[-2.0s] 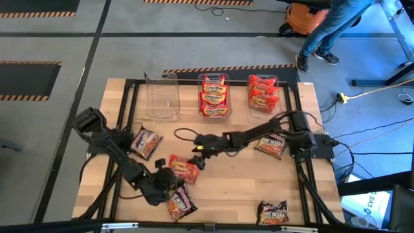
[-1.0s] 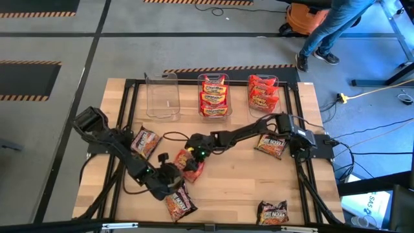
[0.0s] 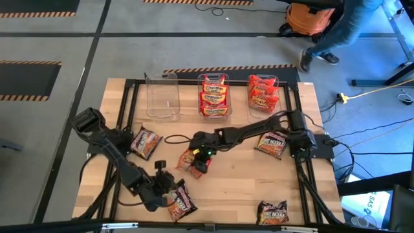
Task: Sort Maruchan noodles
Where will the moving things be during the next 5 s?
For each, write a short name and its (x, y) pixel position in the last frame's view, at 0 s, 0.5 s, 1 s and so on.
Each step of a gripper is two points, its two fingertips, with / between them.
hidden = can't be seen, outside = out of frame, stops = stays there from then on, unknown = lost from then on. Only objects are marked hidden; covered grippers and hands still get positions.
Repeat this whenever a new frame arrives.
red ramen packet: (193, 162) (224, 136) (254, 110) (262, 106) (264, 108) (265, 110) stops
black noodle packet: (179, 201) (179, 201) (179, 201) (179, 201) (179, 201) (179, 201) (179, 201) (179, 201) (183, 197) (190, 190) (191, 189)
robot's left gripper: (174, 179)/(174, 184) (175, 181)/(175, 186) (177, 179)/(177, 184) (178, 178)/(179, 183) (179, 179)/(179, 184) (179, 179)/(180, 184) (179, 180)/(179, 185) (167, 207)/(167, 212) (172, 207)/(172, 212) (175, 197)/(176, 202) (183, 191)/(183, 196)
robot's right gripper: (191, 165)/(191, 164) (218, 147)/(218, 145) (250, 119)/(250, 116) (264, 103)/(265, 101) (263, 109)/(263, 107) (262, 111)/(264, 103) (241, 124)/(244, 116) (213, 179)/(211, 167) (199, 193)/(198, 183) (202, 189)/(206, 179) (197, 195)/(203, 186)

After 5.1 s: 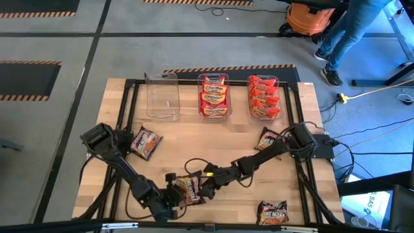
black noodle packet: (191, 189) (192, 190) (194, 191) (191, 188) (188, 186) (196, 177) (211, 164) (212, 161) (209, 162) (205, 162) (197, 163)
robot's left gripper: (184, 191)/(184, 196) (187, 190)/(188, 195) (192, 193)/(192, 198) (176, 197)/(176, 202) (170, 200)/(170, 205) (182, 184)/(182, 189) (186, 159)/(188, 165) (181, 152)/(183, 160) (186, 160)/(188, 168) (190, 156)/(192, 169) (192, 155)/(194, 170)
robot's right gripper: (197, 194)/(202, 186) (192, 189)/(199, 182) (189, 194)/(194, 186) (190, 193)/(193, 188) (190, 191)/(190, 190) (201, 166)/(201, 164) (214, 160)/(214, 159) (214, 160)/(213, 158) (210, 162)/(210, 161) (208, 162)/(207, 161) (194, 163)/(194, 162)

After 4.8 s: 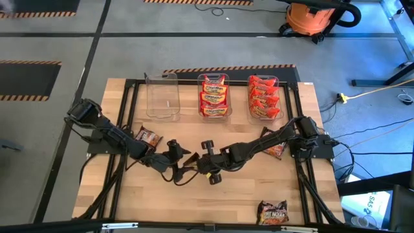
robot's left gripper: (191, 153)/(194, 168) (192, 158)/(194, 169) (192, 161)/(193, 167) (195, 159)/(196, 165) (199, 154)/(200, 160) (199, 155)/(200, 161) (196, 154)/(196, 166) (194, 145)/(195, 158) (203, 151)/(203, 164) (200, 153)/(200, 165) (199, 158)/(199, 164)
robot's right gripper: (201, 163)/(201, 162) (191, 164)/(190, 162) (213, 167)/(211, 157) (213, 167)/(214, 154) (199, 166)/(200, 152) (196, 163)/(196, 158) (197, 163)/(197, 161) (200, 164)/(200, 162) stops

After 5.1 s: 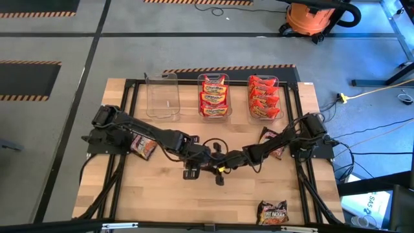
black noodle packet: (197, 161) (177, 127) (166, 102) (162, 87) (163, 91) (162, 87) stops
robot's left gripper: (198, 159)/(197, 163) (179, 134)/(180, 138) (163, 90)/(164, 94) (161, 85)/(162, 88) (163, 90)/(164, 93) (161, 82)/(163, 86) (160, 81)/(163, 85) (148, 122)/(151, 125) (143, 137)/(147, 139) (146, 142)/(150, 145) (137, 137)/(140, 141)
robot's right gripper: (201, 170)/(200, 164) (211, 171)/(210, 161) (208, 171)/(208, 161) (207, 171)/(206, 161) stops

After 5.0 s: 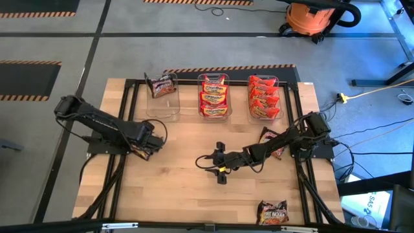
black noodle packet: (146, 143) (150, 147) (183, 166) (185, 169) (186, 170) (186, 170) (189, 175) (186, 183) stops
robot's left gripper: (137, 137)/(140, 141) (148, 144)/(151, 148) (181, 165)/(181, 170) (184, 158)/(184, 163) (180, 153)/(181, 158) (182, 155)/(185, 162) (184, 164)/(187, 169) (181, 173)/(182, 178) (175, 172)/(177, 177) (176, 171)/(180, 176) (180, 178)/(185, 182)
robot's right gripper: (204, 170)/(205, 160) (204, 169)/(204, 159) (208, 166)/(209, 156) (204, 173)/(205, 160) (198, 177)/(199, 163) stops

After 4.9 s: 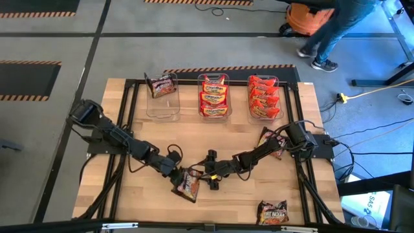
black noodle packet: (187, 184) (189, 185) (192, 186) (190, 185) (188, 183) (187, 182) (186, 179) (181, 156) (169, 127) (166, 114) (162, 100)
robot's left gripper: (178, 176)/(183, 181) (183, 179)/(187, 183) (187, 181)/(190, 184) (187, 175)/(192, 177) (184, 174)/(189, 177) (187, 175)/(187, 175) (186, 173)/(186, 173) (179, 155)/(179, 155) (167, 126)/(167, 126) (162, 93)/(162, 93) (161, 90)/(161, 90)
robot's right gripper: (198, 177)/(198, 164) (198, 177)/(198, 164) (198, 177)/(198, 164) (198, 177)/(198, 163) (197, 175)/(199, 162) (197, 175)/(199, 162) (203, 173)/(204, 160) (209, 167)/(208, 154) (210, 158)/(211, 145) stops

